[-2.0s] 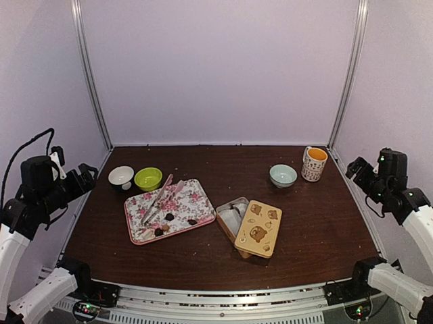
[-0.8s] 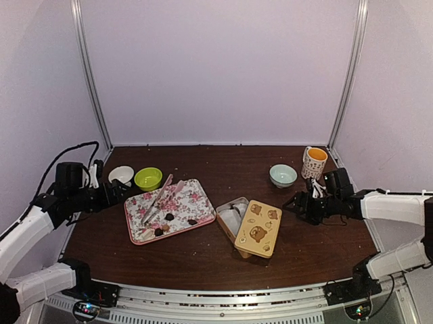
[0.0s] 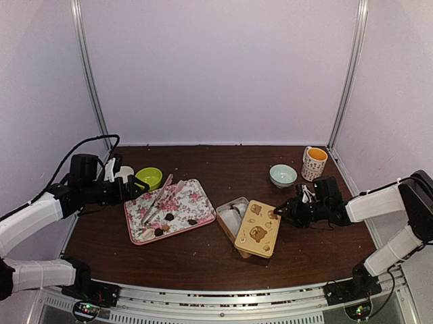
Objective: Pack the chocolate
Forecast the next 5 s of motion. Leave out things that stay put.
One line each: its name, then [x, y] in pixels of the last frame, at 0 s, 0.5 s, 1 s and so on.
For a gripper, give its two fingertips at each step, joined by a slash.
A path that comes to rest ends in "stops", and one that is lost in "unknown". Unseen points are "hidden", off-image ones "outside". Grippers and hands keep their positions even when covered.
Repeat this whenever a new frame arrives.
yellow bear-print tin lid: [258, 228] [257, 229] [257, 229] [257, 229] [257, 229] [258, 229] [261, 227] [264, 224] [273, 226] [311, 259] [313, 261]
robot's left gripper: [132, 193]/[149, 187] [134, 193]/[150, 188] [172, 200]/[188, 203] [227, 216]/[240, 220] [235, 223]/[245, 225] [241, 225]/[248, 225] [245, 223]/[249, 223] [247, 218]/[251, 218] [233, 207]/[241, 208] [219, 189]/[228, 190] [209, 193]/[219, 195]
robot's right gripper: [274, 211]/[280, 217] [273, 209]/[278, 215] [272, 212]/[278, 218] [270, 213]/[275, 220] [270, 217]/[275, 224] [268, 222]/[274, 229] [271, 223]/[275, 229] [276, 216]/[279, 220] [275, 201]/[276, 203] [275, 199]/[277, 201] [292, 235]/[299, 235]

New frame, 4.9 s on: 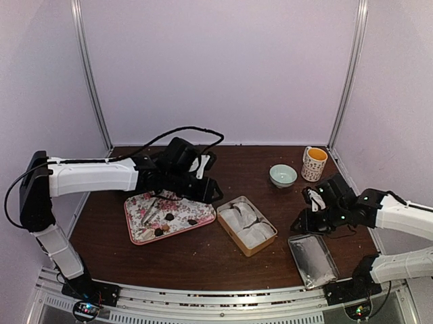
yellow bear-print tin lid: [313, 261] [314, 261] [310, 245] [307, 228] [289, 195] [268, 154] [258, 136] [249, 134] [248, 145] [251, 152] [260, 156]
robot's left gripper: [212, 195]/[222, 196] [198, 184]/[209, 186] [196, 186]/[206, 188] [195, 187]/[206, 190] [213, 183]/[224, 184] [235, 162]/[239, 158] [235, 139]/[225, 130] [230, 134]/[229, 133] [232, 147]/[231, 145] [235, 153]/[234, 151] [239, 155]/[238, 154]
robot's right gripper: [291, 228]/[297, 229] [292, 256]/[300, 254] [290, 260]/[294, 259] [295, 227]/[295, 227] [287, 184]/[287, 184] [286, 136]/[286, 136] [285, 114]/[285, 114] [282, 113]/[278, 115] [279, 142]/[275, 149] [273, 155]/[272, 158] [273, 154]/[273, 155]

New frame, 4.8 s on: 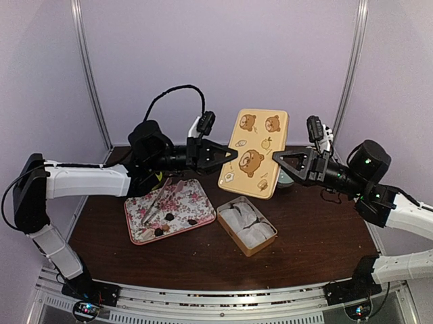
yellow bear-print tin lid: [254, 153] [274, 162] [293, 170] [305, 192] [311, 209] stops
robot's left gripper: [237, 157]/[237, 155] [233, 166]/[238, 161] [205, 163]/[218, 162] [183, 166]/[201, 168] [142, 186]/[164, 191] [140, 196]/[161, 204] [145, 202]/[164, 210] [148, 206]/[165, 213] [150, 207]/[163, 212] stops
robot's right gripper: [273, 156]/[272, 157] [273, 155]/[273, 156] [293, 165]/[294, 165] [306, 203]/[308, 202] [301, 214]/[304, 212] [290, 203]/[302, 197] [283, 193]/[297, 190] [287, 201]/[308, 197] [305, 185]/[331, 182] [325, 166]/[349, 170] [334, 181]/[359, 186]

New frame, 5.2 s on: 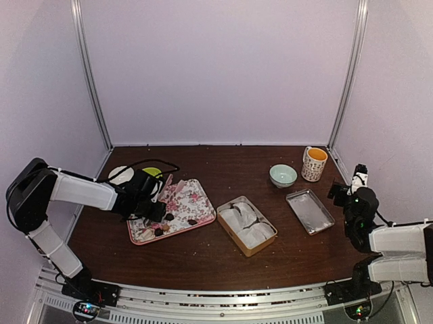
pink-tipped metal tongs: [161, 199] [161, 199] [163, 197] [164, 197] [165, 196] [164, 194] [165, 191] [165, 188] [162, 188] [159, 188] [156, 200]
robot's left gripper: [152, 208]/[165, 212] [152, 208]/[162, 211] [153, 205]/[163, 208] [154, 203]/[165, 208] [157, 203]/[164, 206] [153, 200]/[160, 202] [152, 195]/[160, 197] [158, 194]/[165, 196] [158, 196]/[165, 197] [152, 195]/[158, 196] [149, 206]/[155, 208]
robot's right gripper: [335, 179]/[359, 184] [335, 174]/[359, 180] [334, 172]/[357, 178] [327, 176]/[351, 178] [326, 170]/[350, 172] stops

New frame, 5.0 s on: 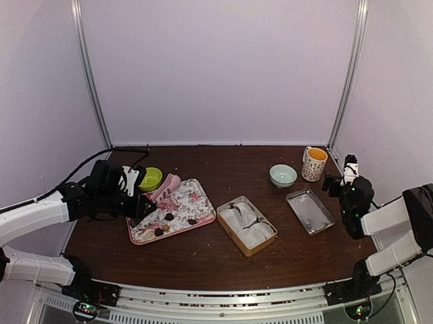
pink-tipped metal tongs: [156, 200] [160, 210] [161, 210] [157, 214] [154, 215] [154, 216] [153, 220] stops
robot's left gripper: [149, 206]/[155, 208] [153, 216]/[160, 218] [153, 215]/[161, 217] [150, 217]/[158, 220] [144, 220]/[153, 223] [144, 221]/[153, 224] [144, 226]/[153, 229] [143, 228]/[150, 230] [143, 223]/[151, 225] [140, 225]/[149, 228] [142, 227]/[149, 229]

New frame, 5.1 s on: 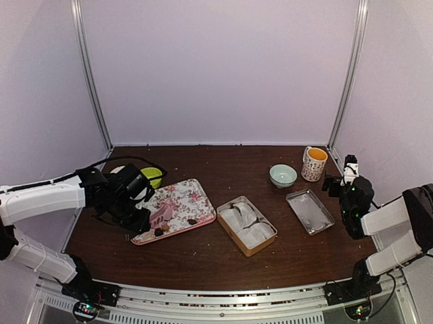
pink-tipped metal tongs: [150, 221] [152, 215] [163, 208] [192, 204] [216, 206] [223, 209] [223, 208] [220, 206] [212, 201] [184, 216] [173, 222]
robot's left gripper: [142, 226]/[149, 229] [143, 220]/[150, 222] [156, 215]/[162, 216] [184, 209]/[190, 210] [211, 211]/[216, 212] [218, 214]/[223, 215] [218, 213]/[223, 215] [216, 211]/[223, 214] [208, 207]/[215, 210] [176, 219]/[184, 222] [164, 224]/[172, 227]

